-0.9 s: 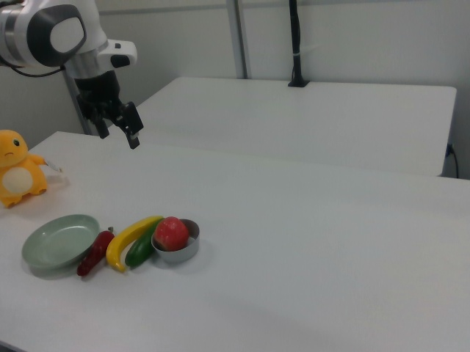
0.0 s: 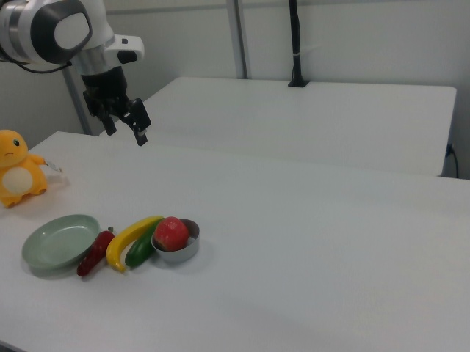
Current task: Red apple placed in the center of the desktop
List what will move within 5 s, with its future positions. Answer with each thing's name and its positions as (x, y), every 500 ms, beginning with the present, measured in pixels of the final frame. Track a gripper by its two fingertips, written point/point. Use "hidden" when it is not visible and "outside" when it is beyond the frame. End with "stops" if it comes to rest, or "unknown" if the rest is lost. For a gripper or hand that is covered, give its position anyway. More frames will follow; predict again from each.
red apple: (171, 235) (171, 235) (171, 235) (171, 235) (171, 235) (171, 235) (172, 235) (171, 232) (169, 230) (168, 221) (168, 186)
gripper: (144, 143)/(116, 134) (147, 157)/(120, 147) (174, 179)/(148, 169) (178, 201)/(152, 191) (184, 228)/(159, 220) (185, 232)/(160, 224) (185, 234)/(159, 226) (186, 234)/(162, 228) (185, 233)/(165, 227) (179, 221)/(157, 217) (180, 180)/(159, 178)

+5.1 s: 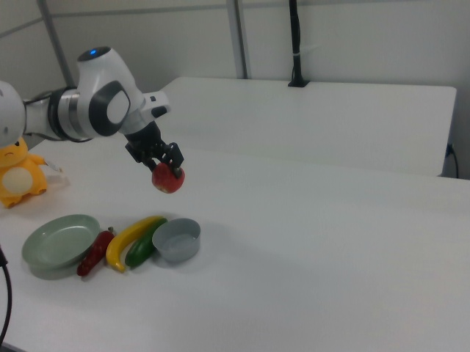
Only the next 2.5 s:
red apple: (168, 177) (171, 183) (174, 187) (175, 184) stops
gripper: (179, 175)/(158, 172) (177, 188)/(158, 186) (182, 183)/(158, 182) (185, 179)/(161, 178) (167, 183)/(143, 185) (129, 152)/(102, 148)

